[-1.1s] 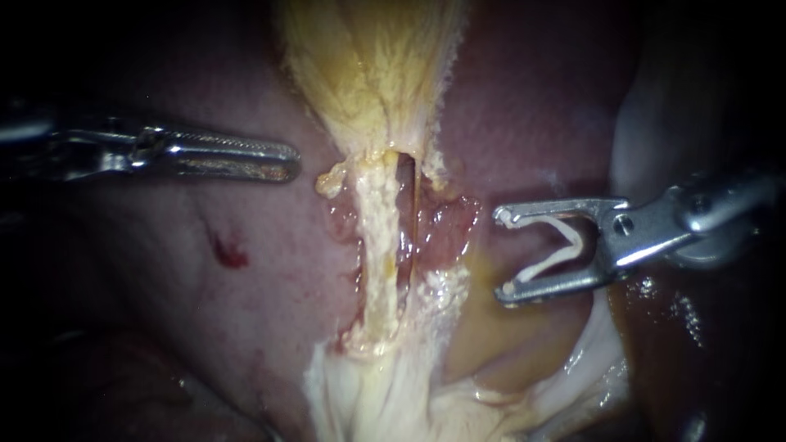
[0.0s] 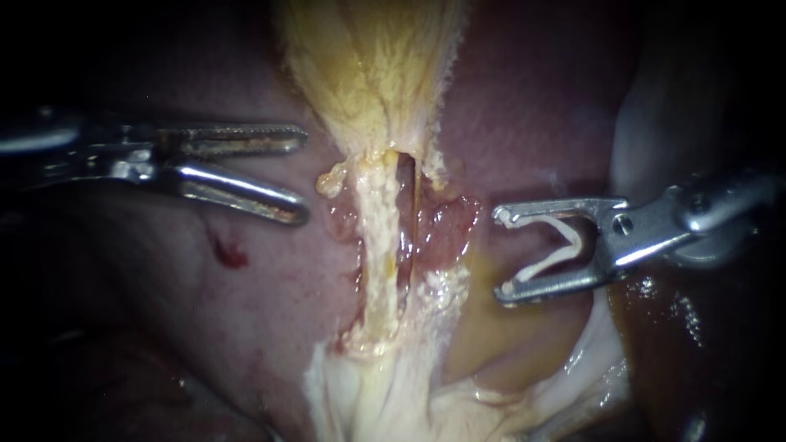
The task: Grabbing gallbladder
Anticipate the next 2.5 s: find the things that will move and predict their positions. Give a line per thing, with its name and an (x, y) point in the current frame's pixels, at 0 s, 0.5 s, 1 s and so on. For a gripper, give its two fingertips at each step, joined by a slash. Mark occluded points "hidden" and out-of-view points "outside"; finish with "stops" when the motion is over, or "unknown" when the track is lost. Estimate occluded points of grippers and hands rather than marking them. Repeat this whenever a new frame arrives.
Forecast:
left gripper: (305, 138)/(306, 216) (354, 144)/(359, 217) (373, 174)/(371, 188) (359, 177)/(356, 190) (298, 146)/(295, 160) (277, 126)/(273, 141)

